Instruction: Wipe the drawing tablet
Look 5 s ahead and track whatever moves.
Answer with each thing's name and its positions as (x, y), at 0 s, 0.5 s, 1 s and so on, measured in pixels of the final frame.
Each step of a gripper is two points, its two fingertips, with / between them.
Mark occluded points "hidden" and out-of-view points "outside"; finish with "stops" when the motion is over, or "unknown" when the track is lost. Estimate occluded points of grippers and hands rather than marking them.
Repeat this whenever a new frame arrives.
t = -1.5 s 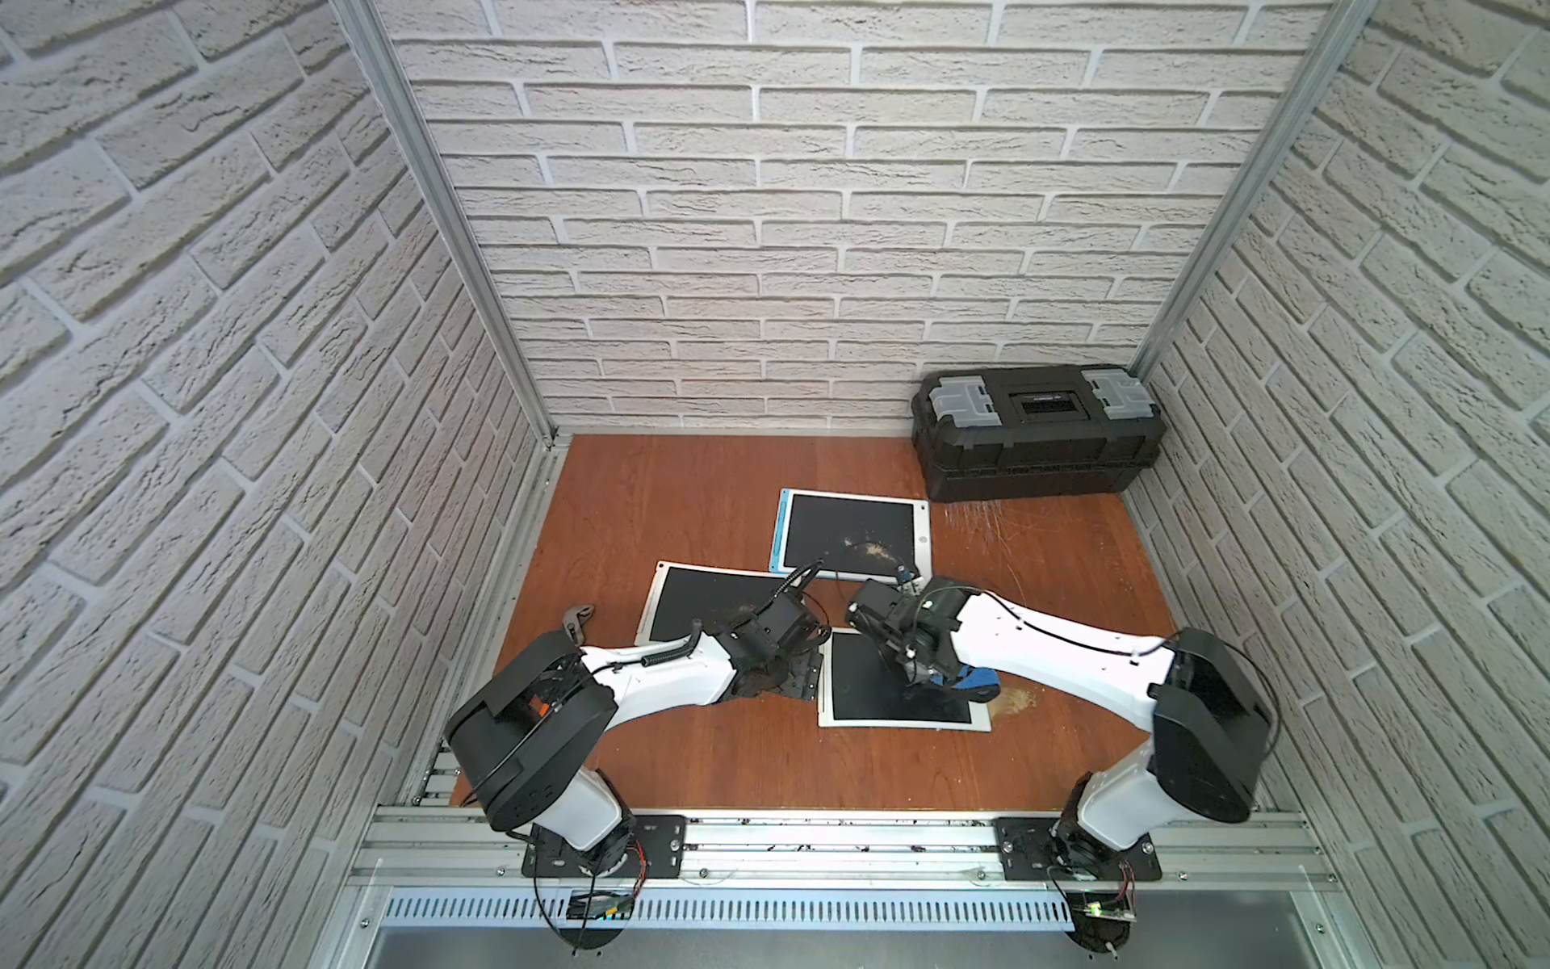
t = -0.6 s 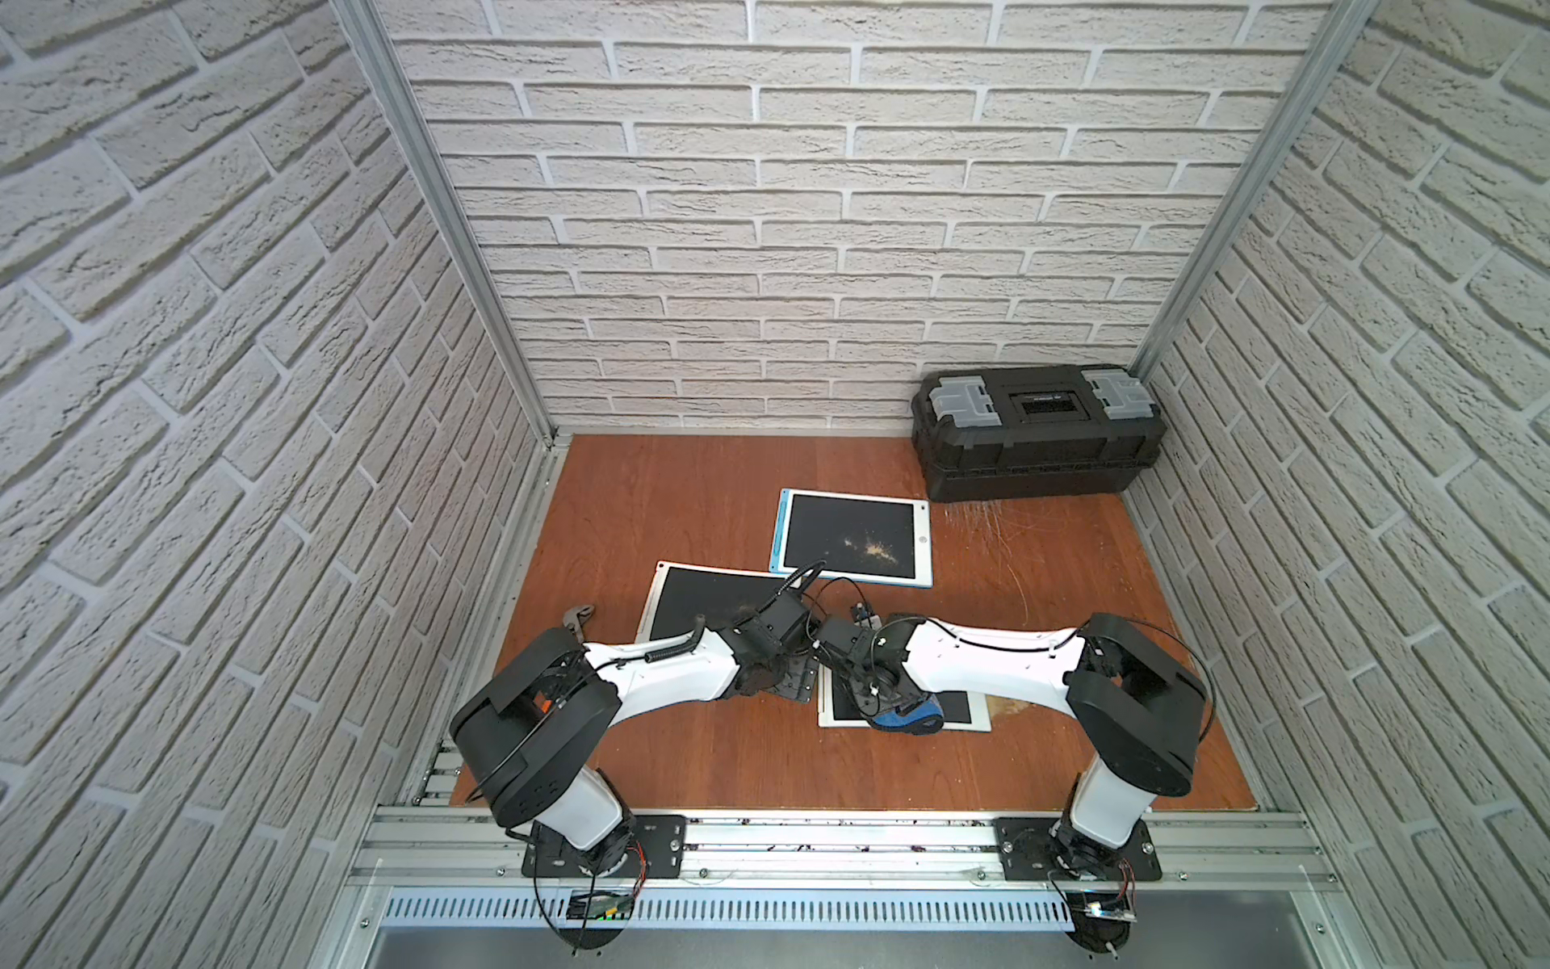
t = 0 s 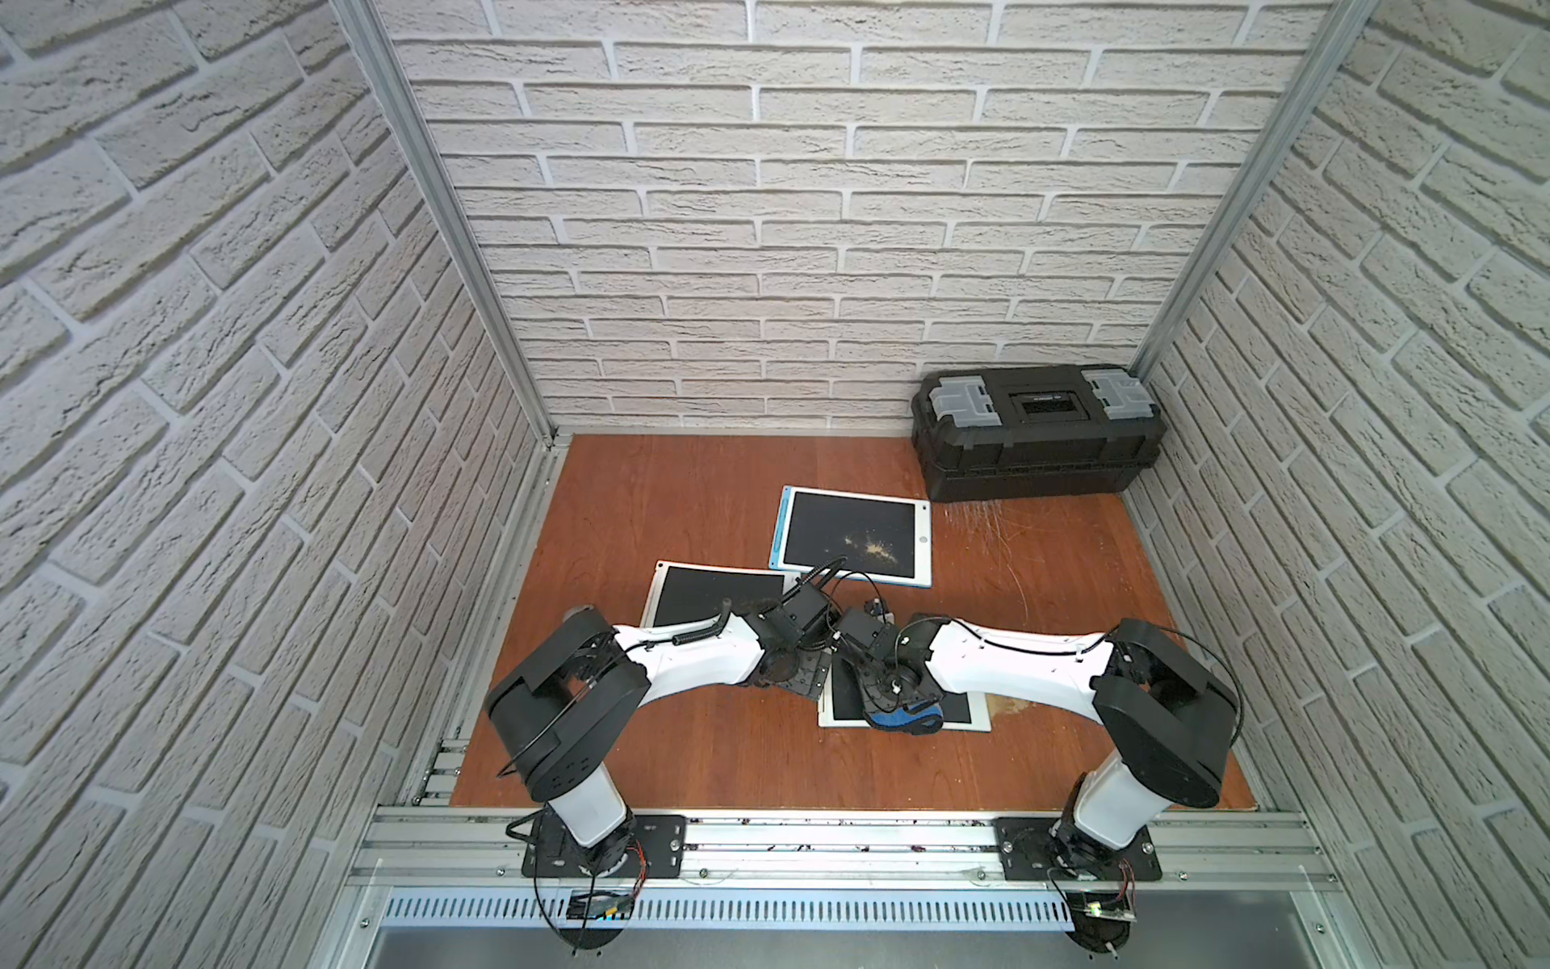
blue cloth: (901, 703) (901, 703) (901, 703) (901, 701) (899, 687) (939, 671) (999, 671) (961, 686) (983, 673) (1021, 663) (1045, 658)
robot's right gripper: (888, 690)/(892, 689) (888, 690)/(892, 689) (888, 690)/(892, 689) (887, 689)/(890, 689) (890, 689)/(894, 689) (939, 672)/(943, 673) (1003, 668)/(1007, 669) (932, 697)/(935, 697) (990, 677)/(994, 678) (1040, 635)/(1044, 636) (1029, 623)/(1083, 640)

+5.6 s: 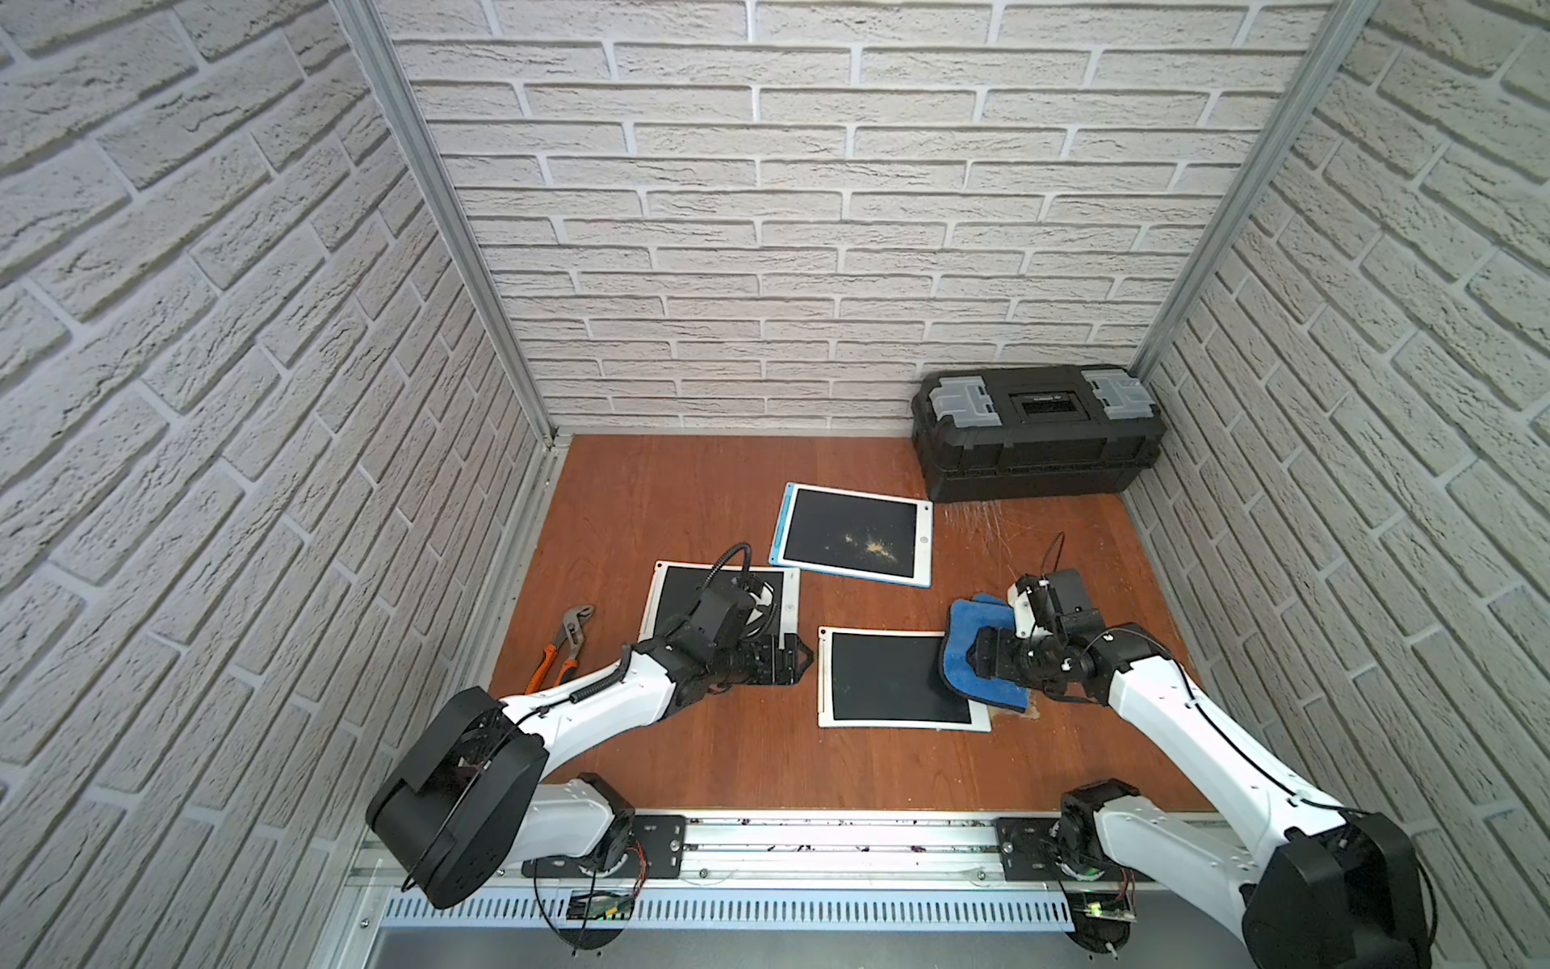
blue cloth: (986, 654) (995, 652) (1027, 643) (1039, 641) stops
robot's left gripper: (765, 659)/(811, 658) (763, 656)/(809, 654) (757, 660)/(803, 659) (755, 661)/(803, 659) (747, 669)/(793, 664) (772, 671)/(814, 664) (788, 667)/(828, 663) (800, 664)/(839, 660) (807, 661)/(841, 654) (798, 678)/(834, 671) (795, 690)/(832, 682)
robot's right gripper: (969, 656)/(1015, 667) (979, 653)/(1027, 671) (1033, 633)/(1084, 658) (1066, 619)/(1117, 645) (965, 640)/(999, 653) (957, 664)/(993, 678) (949, 655)/(984, 668) (931, 646)/(961, 657) stops

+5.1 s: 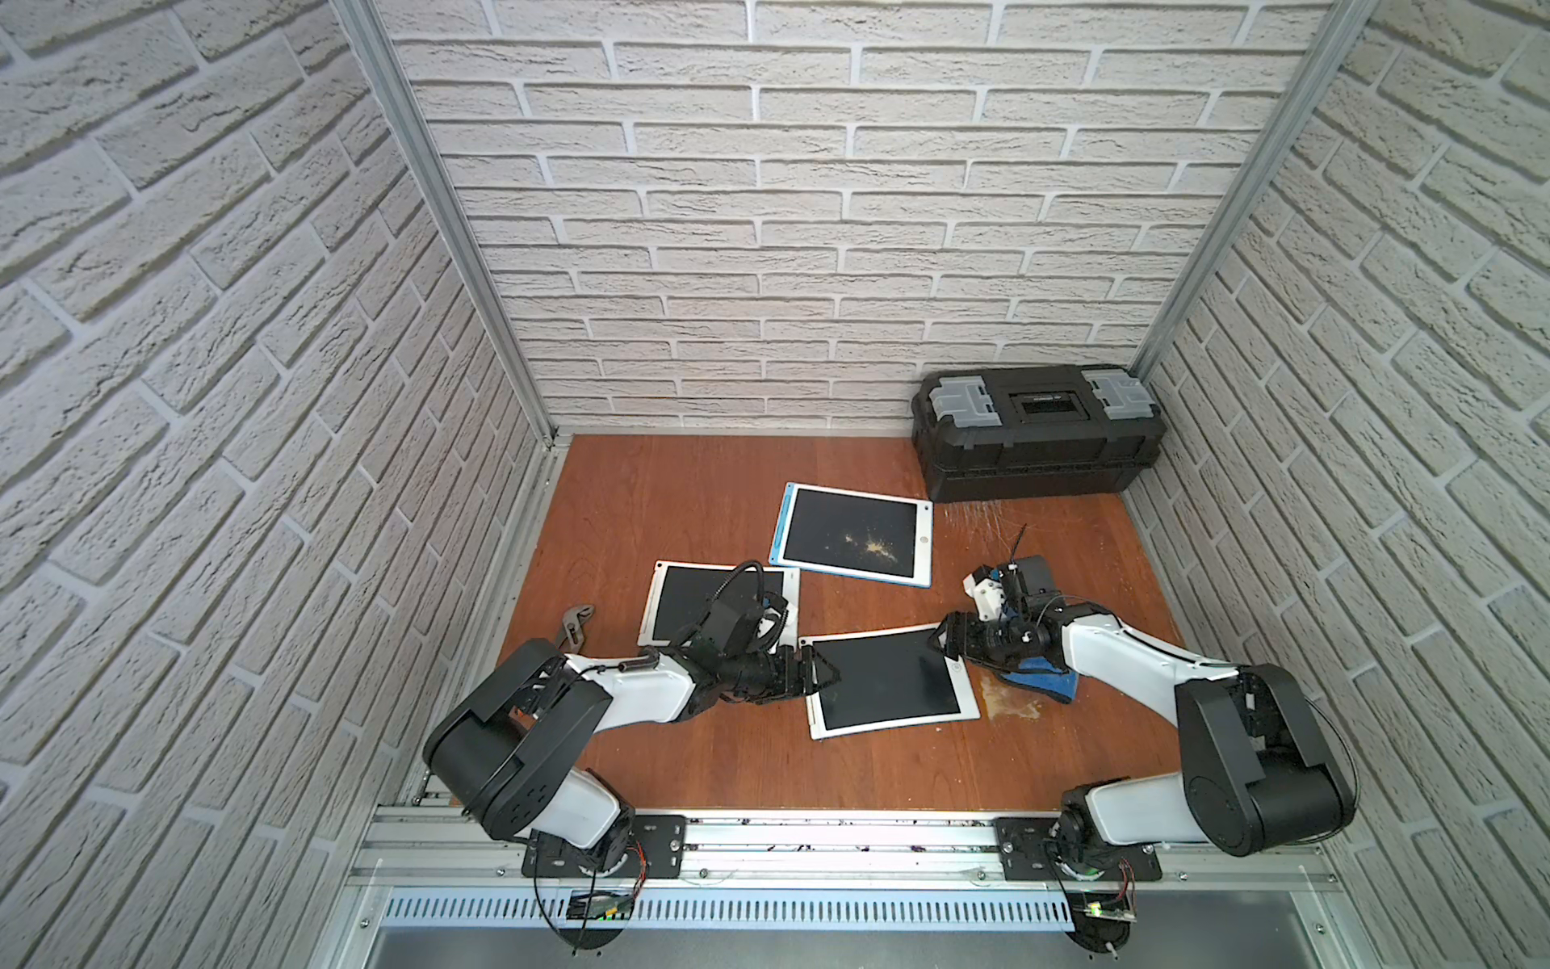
white drawing tablet: (889, 681) (890, 680) (879, 686) (872, 690) (882, 681) (873, 680) (865, 682) (872, 671) (871, 641) (844, 577) (862, 618)
robot's left gripper: (802, 691)/(838, 682) (807, 689)/(838, 675) (788, 691)/(812, 675) (774, 708)/(803, 692) (797, 701)/(824, 684) (810, 688)/(826, 669) (803, 691)/(822, 675) (798, 699)/(811, 692) (831, 631)/(835, 632) (813, 592)/(818, 596) (827, 650)/(830, 657)
robot's right gripper: (928, 644)/(959, 654) (930, 642)/(962, 651) (920, 649)/(950, 660) (918, 651)/(946, 664) (924, 648)/(953, 661) (915, 652)/(942, 666) (916, 655)/(943, 670) (916, 656)/(943, 671) (974, 607)/(1011, 626) (1036, 622)/(1083, 657) (1028, 635)/(1076, 667)

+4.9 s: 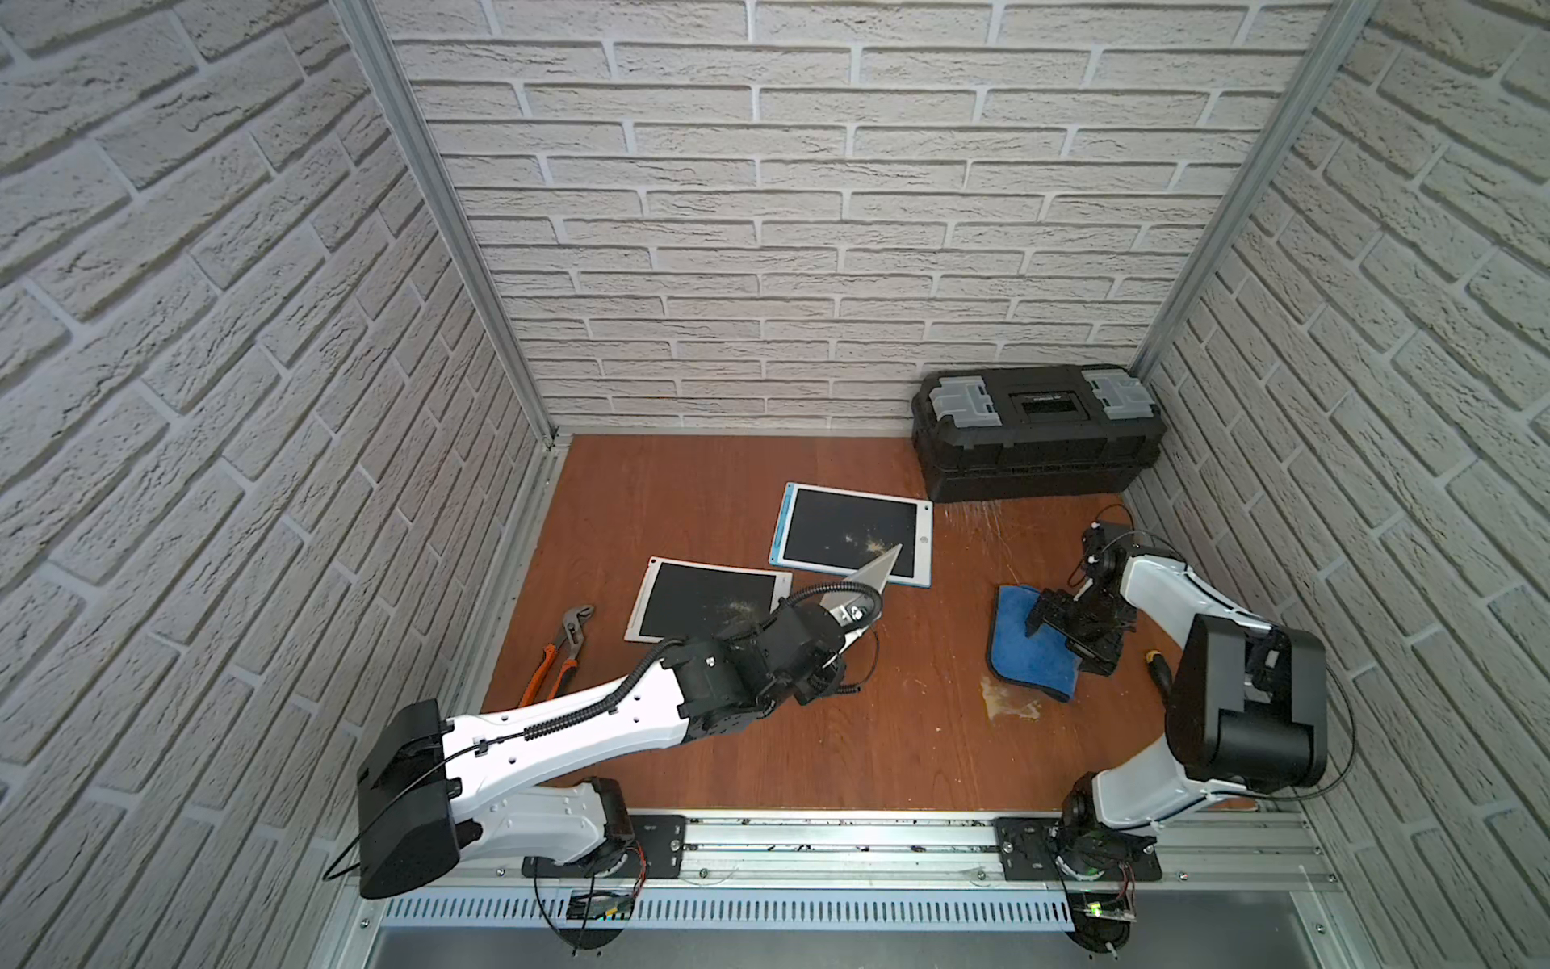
white drawing tablet: (860, 598) (872, 695) (867, 707) (867, 712) (874, 725) (872, 731) (864, 735) stops
blue cloth: (1034, 642) (1029, 635) (1061, 589) (1046, 620) (990, 607) (894, 679) (846, 706) (880, 657) (873, 696) (854, 747) (920, 688)
robot's left gripper: (828, 632)/(832, 638) (827, 718)/(827, 726) (831, 742)/(830, 748) (828, 742)/(827, 748) (830, 759)/(828, 764) (831, 760)/(828, 765) (813, 765)/(810, 770) stops
robot's right gripper: (1030, 634)/(1079, 666) (1029, 634)/(1051, 651) (1066, 583)/(1072, 585) (1058, 617)/(1063, 619) (1012, 594)/(1018, 594) (894, 680)/(899, 677) (833, 719)/(837, 717) (898, 648)/(903, 647) (859, 706)/(863, 703) (853, 760)/(857, 759) (924, 695)/(929, 695)

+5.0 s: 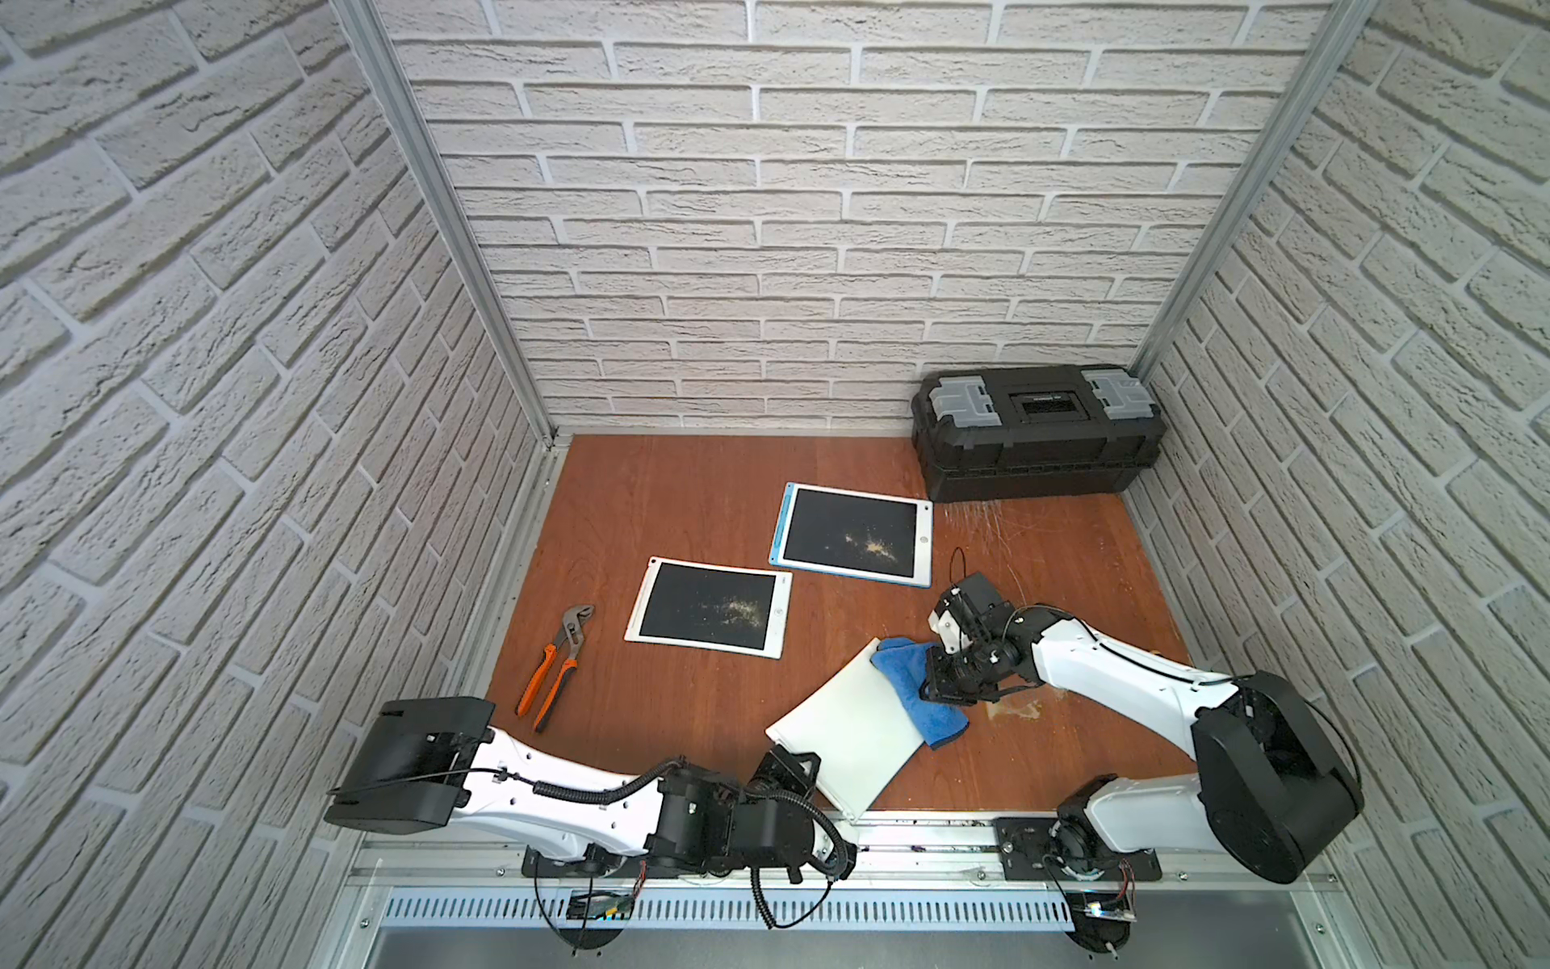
white drawing tablet: (860, 724) (856, 728) (857, 727) (853, 677) (819, 541) (722, 470) (691, 483) (682, 498) (679, 505) stops
blue cloth: (920, 688) (854, 728) (888, 675) (985, 637) (1032, 619) stops
robot's left gripper: (816, 757)/(813, 762) (813, 759)/(811, 764) (815, 760)/(812, 765) (822, 705)/(821, 711) (755, 533)/(760, 536) (679, 451)/(681, 450) (650, 485)/(652, 482) (636, 505)/(638, 503) (626, 514)/(629, 510) (614, 517)/(617, 512) (613, 513)/(618, 507)
robot's right gripper: (924, 695)/(929, 695) (845, 738)/(849, 736) (893, 665)/(898, 665) (998, 621)/(1004, 622) (1038, 619)/(1044, 620) stops

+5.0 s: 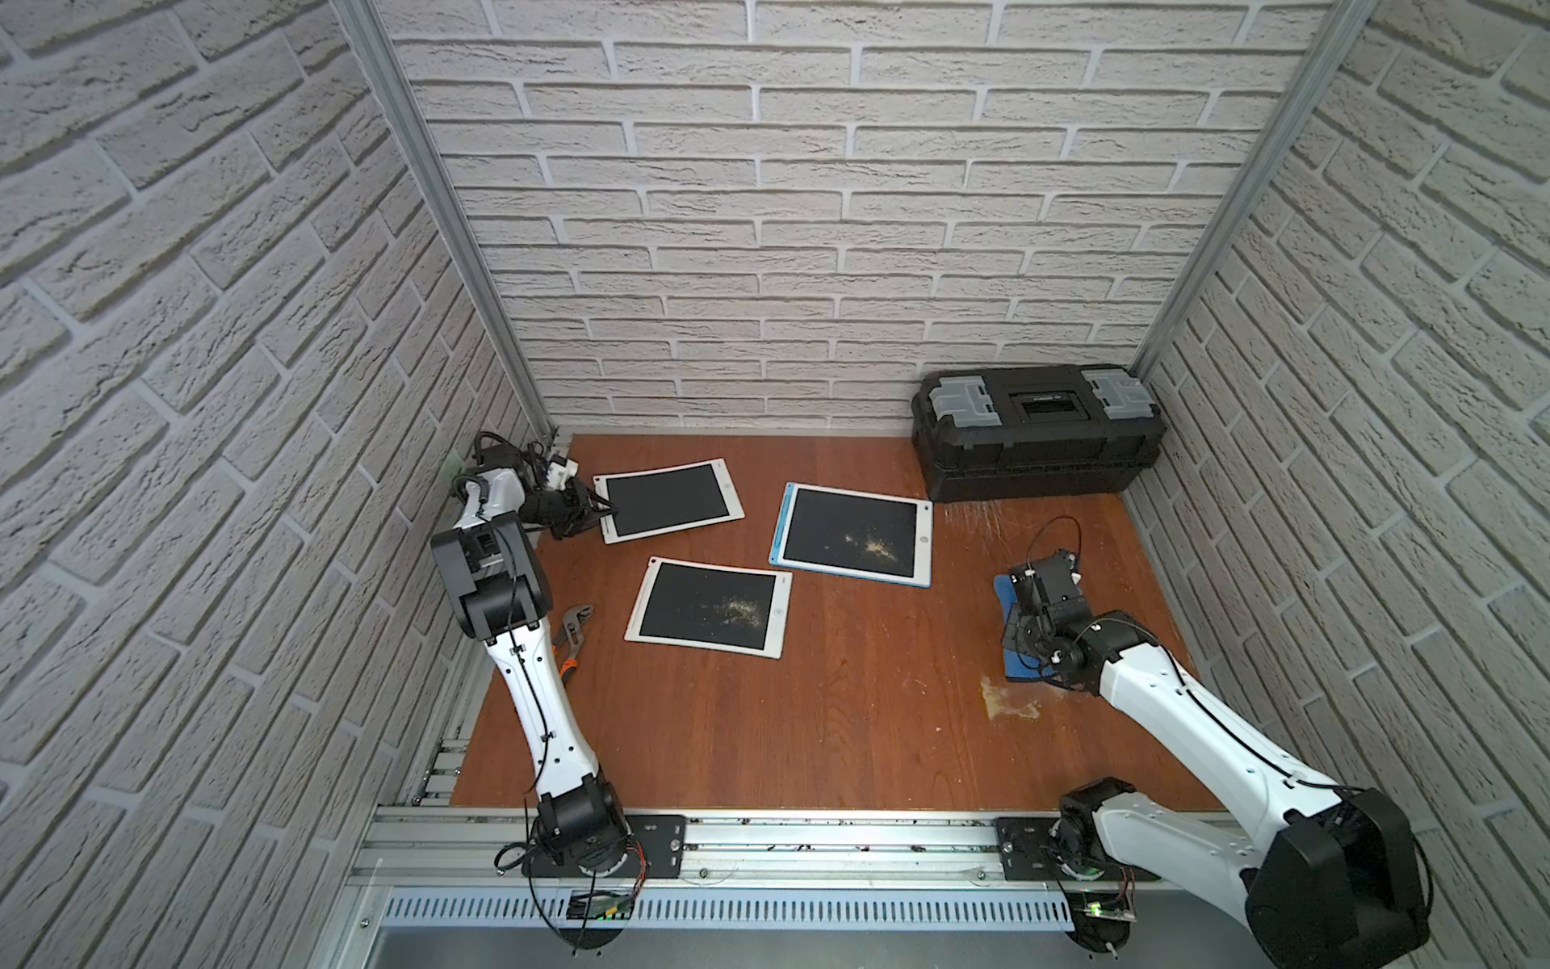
robot's left gripper: (613, 513)/(618, 507) (609, 518)/(620, 506) (606, 520)/(620, 508) (600, 475)/(617, 466) (704, 427)/(749, 430) (748, 520)/(798, 537) (666, 545)/(724, 537) (615, 569)/(664, 548) (620, 580)/(662, 556) (633, 576)/(671, 551) (643, 581)/(683, 556)
robot's right gripper: (1032, 626)/(1038, 628) (1033, 626)/(1039, 628) (1033, 626)/(1039, 628) (1033, 625)/(1039, 627) (1040, 612)/(1047, 615) (1048, 589)/(1054, 591) (1008, 577)/(1057, 593) (885, 598)/(922, 596) (806, 600)/(839, 599) (792, 599)/(823, 600) (787, 599)/(817, 601)

